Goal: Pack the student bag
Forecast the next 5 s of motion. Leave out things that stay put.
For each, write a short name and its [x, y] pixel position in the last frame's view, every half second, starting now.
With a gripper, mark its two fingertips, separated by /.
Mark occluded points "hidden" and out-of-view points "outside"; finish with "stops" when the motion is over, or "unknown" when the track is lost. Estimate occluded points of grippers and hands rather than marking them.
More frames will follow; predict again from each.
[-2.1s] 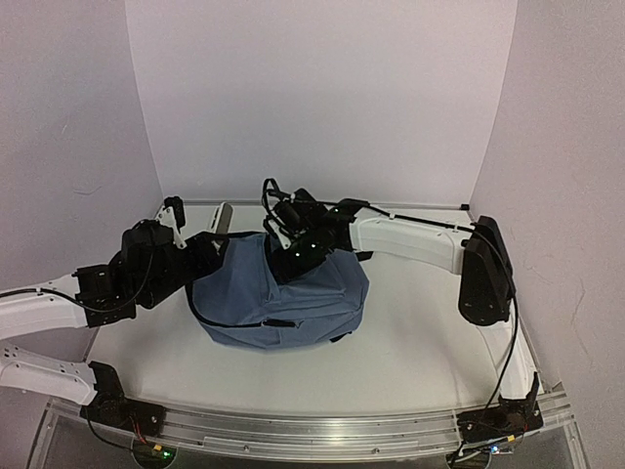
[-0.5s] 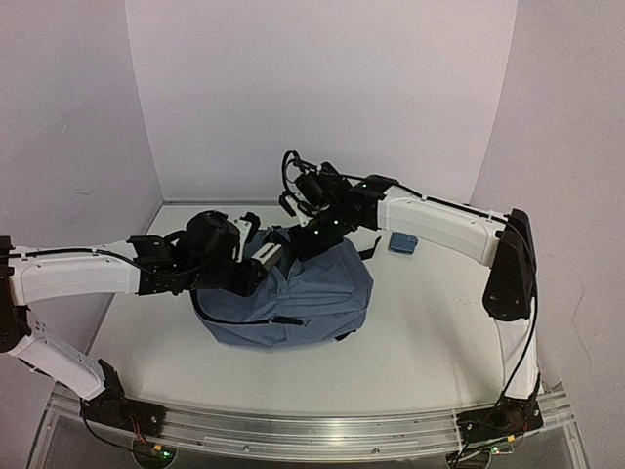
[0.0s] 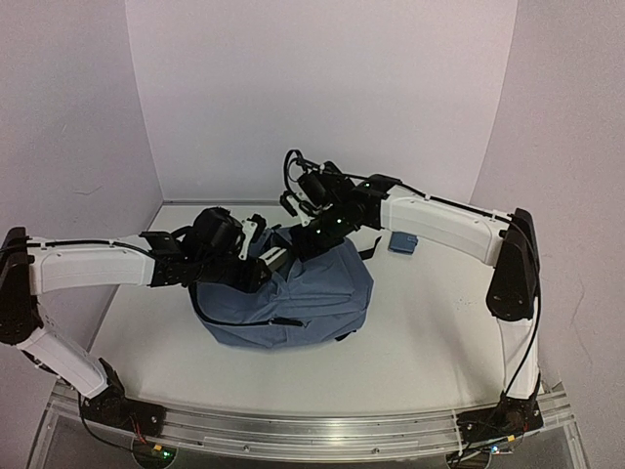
white and grey stapler: [272, 260] [283, 262] [286, 262] [289, 262] [290, 263] [291, 263] [292, 263] hidden hidden hidden hidden
robot's left gripper: [255, 270]/[269, 275] [266, 260]/[289, 265] [266, 251]/[277, 252] [278, 270]/[285, 271] [284, 271]/[295, 274] [273, 265]/[277, 266] [286, 267]/[289, 268] [280, 257]/[301, 259] [247, 239]/[277, 240] [233, 242]/[269, 243] [232, 245]/[268, 247]
robot's right gripper: [296, 252]/[296, 252] [296, 254]/[296, 254] [297, 253]/[297, 253] [297, 253]/[297, 253] [296, 254]/[296, 254] [296, 254]/[297, 254] [296, 255]/[296, 255] [299, 255]/[300, 255] [294, 242]/[318, 241] [366, 208]/[399, 210] [390, 235]/[421, 237]

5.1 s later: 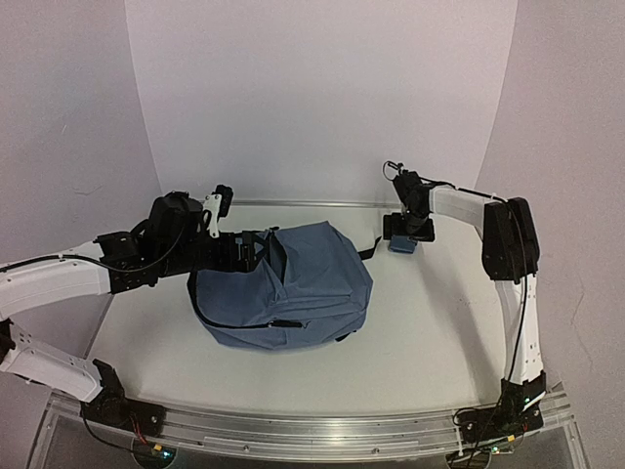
small blue wallet: [403, 240] [404, 241] [405, 241] [407, 246] [409, 251] [412, 253] [416, 249] [408, 232] [383, 257] [364, 284] [355, 302]
robot's left gripper: [232, 245]/[268, 247] [230, 244]/[267, 246] [230, 242]/[266, 245] [230, 242]/[266, 245] [230, 242]/[266, 246] [230, 242]/[266, 246] [229, 240]/[265, 244] [239, 243]/[273, 252] [267, 255]/[284, 284] [295, 268]/[302, 311] [327, 281]/[329, 319]
robot's right gripper: [389, 238]/[420, 239] [387, 244]/[417, 245] [395, 244]/[417, 246] [405, 248]/[420, 248] [410, 246]/[423, 243] [400, 259]/[417, 255] [414, 257]/[415, 256] [415, 229]/[416, 229] [405, 252]/[406, 251] [387, 287]/[387, 286] [378, 303]/[377, 302]

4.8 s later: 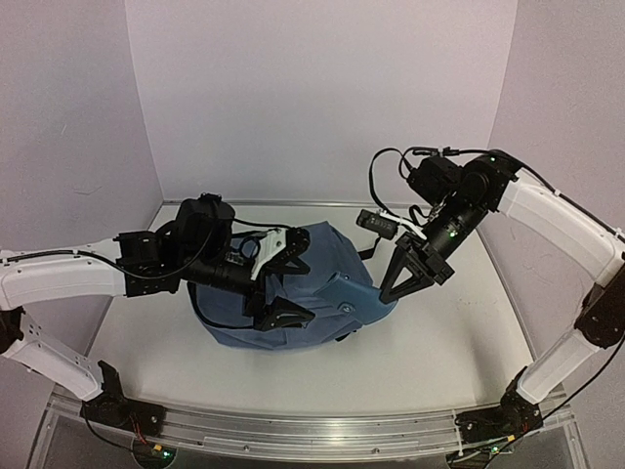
blue backpack: [280, 287] [280, 287] [280, 287] [280, 287] [280, 287] [282, 289] [287, 293] stops
small blue wallet: [355, 299] [353, 306] [295, 251] [242, 225] [218, 236] [223, 243] [249, 252] [272, 263] [285, 267] hidden [300, 270]
robot's left gripper: [309, 272]/[314, 317] [335, 292]/[336, 303] [315, 273]/[316, 275] [221, 226]/[224, 224] [204, 244]/[206, 242] [206, 246]/[209, 244] [238, 255]/[240, 253] [261, 269]/[263, 268] [274, 266]/[276, 264] [304, 257]/[305, 255] [295, 265]/[303, 253]
robot's right gripper: [382, 298]/[381, 297] [376, 305]/[375, 304] [359, 277]/[363, 265] [324, 228]/[343, 219] [273, 252]/[293, 237] [289, 252]/[293, 248] [300, 246]/[301, 246] stops

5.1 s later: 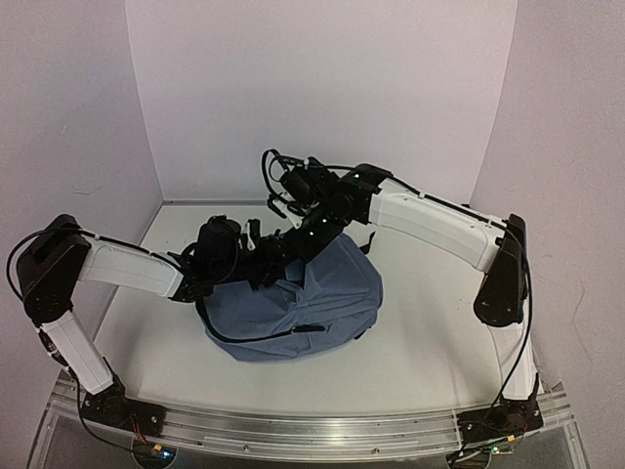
blue backpack: [290, 296] [290, 296] [293, 295] [293, 295] [292, 295] [292, 295] [293, 295] [299, 297] stops
robot's left gripper: [291, 265]/[300, 253] [289, 262]/[291, 260] [304, 266]/[306, 264] [281, 267]/[296, 255] [240, 247]/[264, 240] [243, 234]/[265, 228] [260, 242]/[275, 235] [286, 247]/[293, 244] [294, 255]/[303, 252] [277, 251]/[289, 244] [270, 246]/[283, 239]
robot's right gripper: [298, 249]/[299, 248] [298, 249]/[299, 249] [301, 250]/[301, 249] [300, 250]/[303, 248] [288, 273]/[300, 270] [300, 252]/[319, 253] [308, 231]/[325, 228] [325, 272]/[336, 270] [313, 240]/[327, 239] [293, 243]/[312, 249] [289, 239]/[304, 249]

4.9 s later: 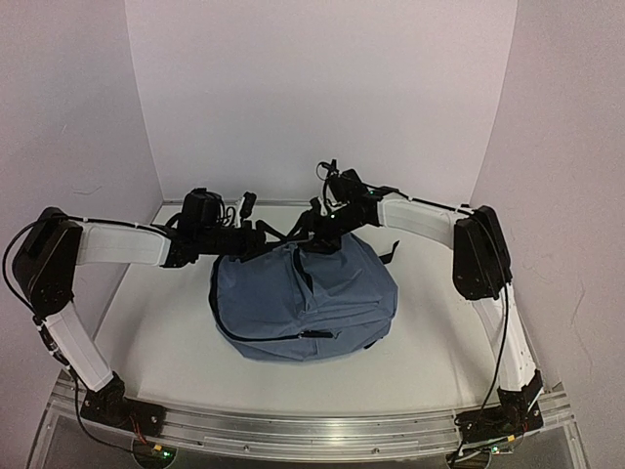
robot's left gripper: [271, 247]/[285, 240] [265, 248]/[279, 241] [264, 250]/[278, 243] [259, 235]/[277, 227] [272, 234]/[282, 234] [277, 241]/[283, 243] [284, 237]/[290, 239] [288, 237]/[288, 237] [287, 236]/[288, 236] [284, 236]/[284, 235] [280, 237]/[280, 237]
robot's right gripper: [289, 239]/[306, 250] [286, 240]/[294, 247] [285, 240]/[286, 240] [290, 228]/[291, 229] [291, 233]/[292, 234] [291, 229]/[291, 230] [291, 229]/[291, 229] [295, 232]/[296, 232] [305, 244]/[306, 244] [309, 261]/[310, 262] [316, 281]/[316, 281]

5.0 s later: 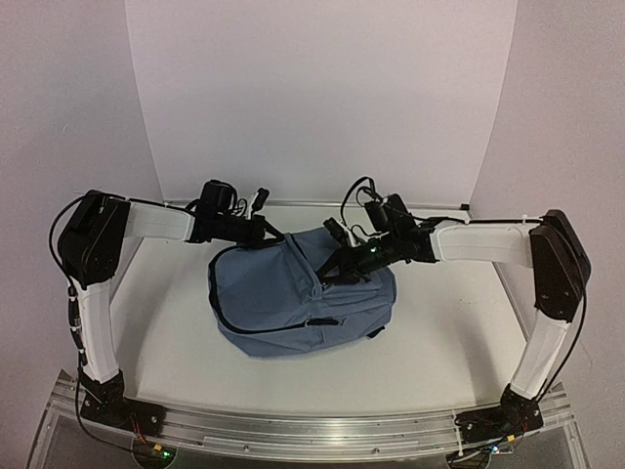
robot's left gripper: [280, 237]/[280, 237] [275, 239]/[275, 239] [245, 218]/[259, 214] [260, 227]/[279, 225] [265, 238]/[284, 236] [254, 232]/[266, 230] [260, 233]/[268, 235] [267, 244]/[273, 247] [264, 247]/[265, 247] [261, 240]/[261, 240] [235, 239]/[259, 242]
robot's right gripper: [316, 281]/[316, 281] [318, 288]/[320, 289] [324, 263]/[338, 264] [301, 274]/[312, 275] [318, 279]/[318, 279] [317, 248]/[328, 247] [289, 242]/[302, 241] [281, 244]/[292, 243] [289, 246]/[289, 246] [293, 243]/[294, 243] [337, 245]/[362, 247]

